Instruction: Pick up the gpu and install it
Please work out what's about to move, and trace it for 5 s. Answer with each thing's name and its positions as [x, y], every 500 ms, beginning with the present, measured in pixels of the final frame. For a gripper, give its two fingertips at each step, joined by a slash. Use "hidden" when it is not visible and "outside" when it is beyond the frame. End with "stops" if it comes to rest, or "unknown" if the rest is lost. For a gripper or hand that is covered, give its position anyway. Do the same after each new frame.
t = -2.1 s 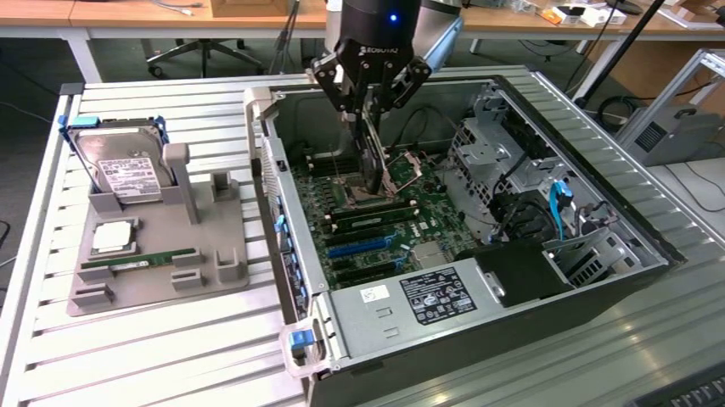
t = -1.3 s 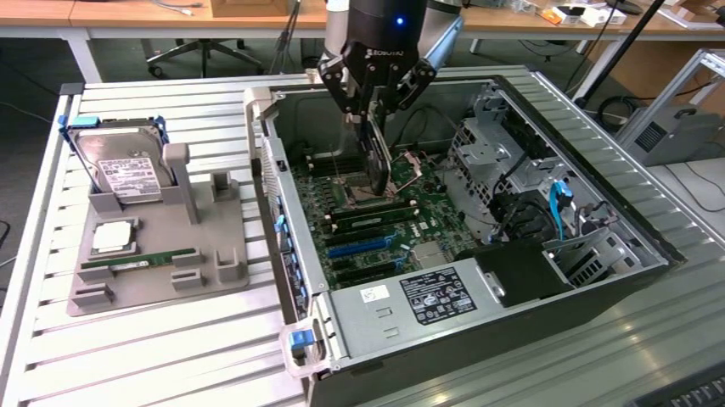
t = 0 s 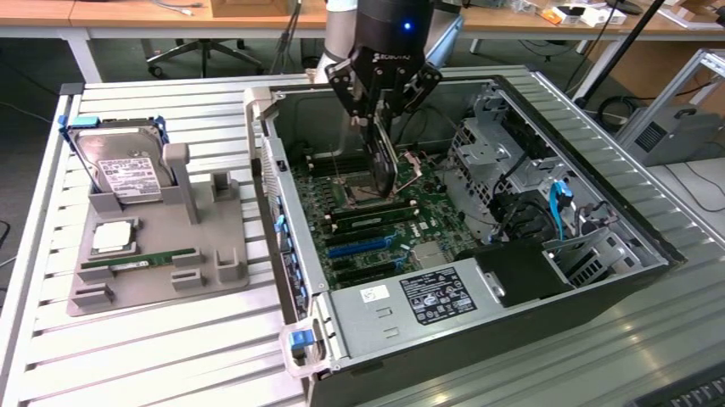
gripper: [381, 136]/[368, 137] [383, 136]/[370, 137] [385, 137]/[373, 138] [387, 138]/[375, 139] [389, 139]/[376, 140] [390, 140]/[378, 141] stops

